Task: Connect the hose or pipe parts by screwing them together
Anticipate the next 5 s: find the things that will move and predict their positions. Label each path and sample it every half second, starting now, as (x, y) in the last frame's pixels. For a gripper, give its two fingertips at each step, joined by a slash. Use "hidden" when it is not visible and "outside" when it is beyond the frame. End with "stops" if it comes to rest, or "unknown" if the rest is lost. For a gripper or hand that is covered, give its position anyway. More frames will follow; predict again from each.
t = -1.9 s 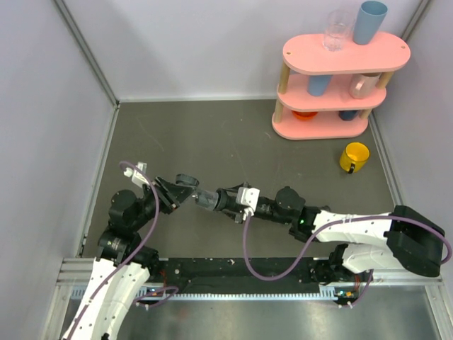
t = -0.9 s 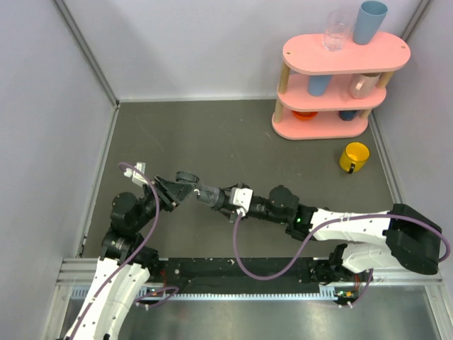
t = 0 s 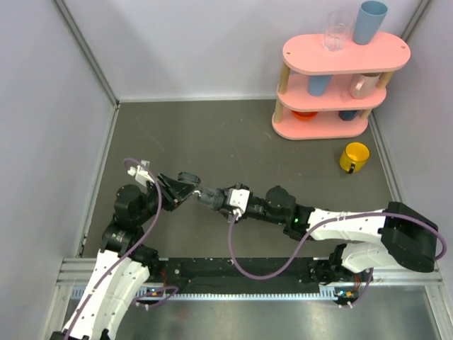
dark grey corrugated hose: (273, 211) (273, 211) (272, 211) (272, 211) (270, 210) (269, 209) (268, 208) stops
robot's left gripper: (194, 190)/(198, 185) (193, 192)/(197, 186) (193, 188)/(196, 184) (196, 185)/(199, 182) (196, 183)/(198, 182) (194, 179)/(195, 180) (192, 177)/(194, 181) (191, 177)/(193, 182) (191, 177)/(193, 184) stops
robot's right gripper: (215, 208)/(219, 190) (215, 207)/(219, 190) (213, 205)/(217, 188) (215, 204)/(219, 187) (215, 202)/(218, 186) (214, 199)/(217, 182) (213, 196)/(214, 181) (214, 196)/(213, 182) (214, 195)/(212, 184) (215, 194)/(212, 186) (218, 192)/(215, 186)

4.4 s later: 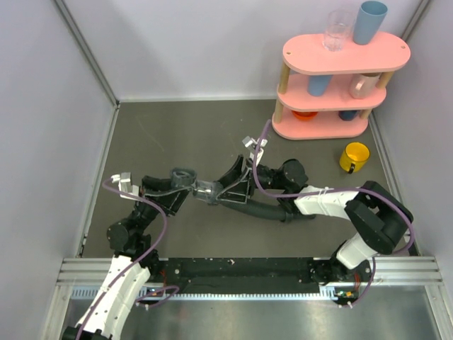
robot's left gripper: (191, 178)/(193, 186) (193, 180)/(195, 189) (195, 179)/(196, 188) (195, 181)/(197, 191) (195, 182)/(197, 192) (197, 182)/(200, 193) (197, 184)/(200, 194) (196, 184)/(200, 191) (190, 181)/(195, 182) (188, 180)/(192, 180) (185, 178)/(189, 178)
robot's right gripper: (215, 194)/(212, 186) (218, 192)/(214, 186) (219, 190)/(216, 186) (221, 188)/(217, 186) (222, 187)/(218, 186) (224, 184)/(220, 185) (225, 182)/(223, 184) (230, 168)/(230, 168) (234, 189)/(245, 165) (216, 220)/(226, 193) (207, 208)/(219, 186)

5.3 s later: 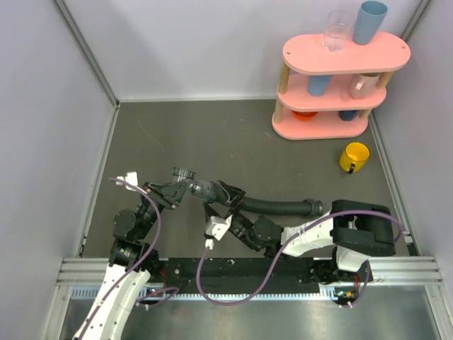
robot's left gripper: (186, 179)/(189, 179) (186, 179)/(190, 179) (192, 183)/(196, 184) (193, 185)/(197, 186) (192, 186)/(197, 187) (192, 187)/(196, 187) (190, 185)/(194, 184) (189, 186)/(193, 184) (187, 186)/(192, 184) (192, 187)/(195, 186) (189, 184)/(192, 184)
robot's right gripper: (203, 202)/(217, 181) (207, 199)/(214, 184) (215, 202)/(219, 186) (217, 203)/(221, 187) (219, 196)/(225, 180) (222, 189)/(225, 180) (218, 209)/(222, 192) (213, 211)/(217, 193) (209, 212)/(213, 190) (209, 219)/(211, 196) (214, 210)/(220, 184)

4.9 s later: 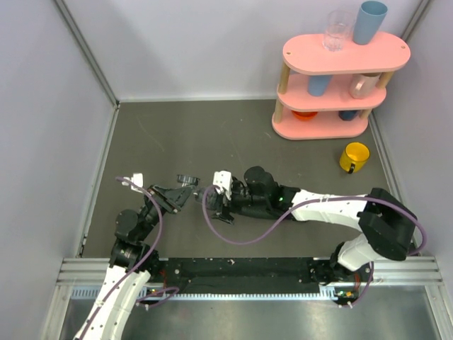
dark grey corrugated hose: (266, 212) (266, 210) (266, 210) (265, 209) (264, 213) (264, 213) (264, 213) (265, 213) (264, 213) (264, 216) (263, 222)
robot's right gripper: (211, 215)/(215, 191) (220, 207)/(226, 179) (216, 219)/(220, 191) (213, 215)/(217, 189) (208, 215)/(210, 192) (205, 218)/(208, 192) (211, 209)/(216, 182) (215, 212)/(219, 184) (209, 217)/(213, 190) (207, 218)/(211, 192) (205, 222)/(209, 198)

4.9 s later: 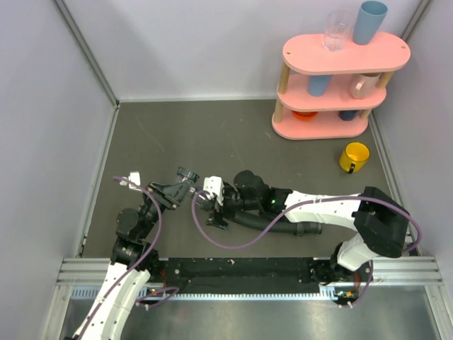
robot's right gripper: (205, 223)/(208, 199) (210, 217)/(215, 190) (213, 218)/(217, 190) (212, 219)/(215, 193) (209, 219)/(213, 193) (207, 224)/(210, 200) (210, 220)/(215, 194) (215, 216)/(219, 189) (211, 219)/(215, 195) (205, 221)/(209, 197) (205, 209)/(215, 186)

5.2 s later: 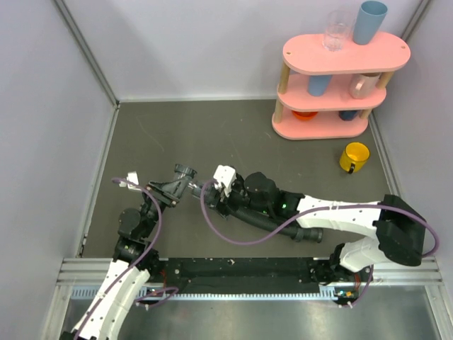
grey pipe fitting with clear end: (183, 185) (185, 182) (187, 183) (188, 184) (189, 185) (188, 186) (188, 187) (189, 189) stops
dark grey corrugated hose: (264, 222) (266, 207) (267, 187) (269, 185) (270, 188) (270, 189) (270, 190) (270, 193) (272, 204) stops
robot's left gripper: (187, 179)/(189, 177) (191, 176)/(193, 174) (193, 180)/(196, 177) (194, 181)/(197, 179) (195, 183)/(198, 180) (195, 184)/(198, 181) stops
robot's right gripper: (208, 204)/(218, 183) (213, 194)/(221, 180) (221, 180)/(232, 165) (222, 182)/(235, 161) (225, 207)/(229, 184) (219, 209)/(221, 187) (216, 209)/(218, 187) (215, 208)/(217, 184) (212, 214)/(214, 192) (215, 213)/(219, 187) (220, 209)/(225, 182)

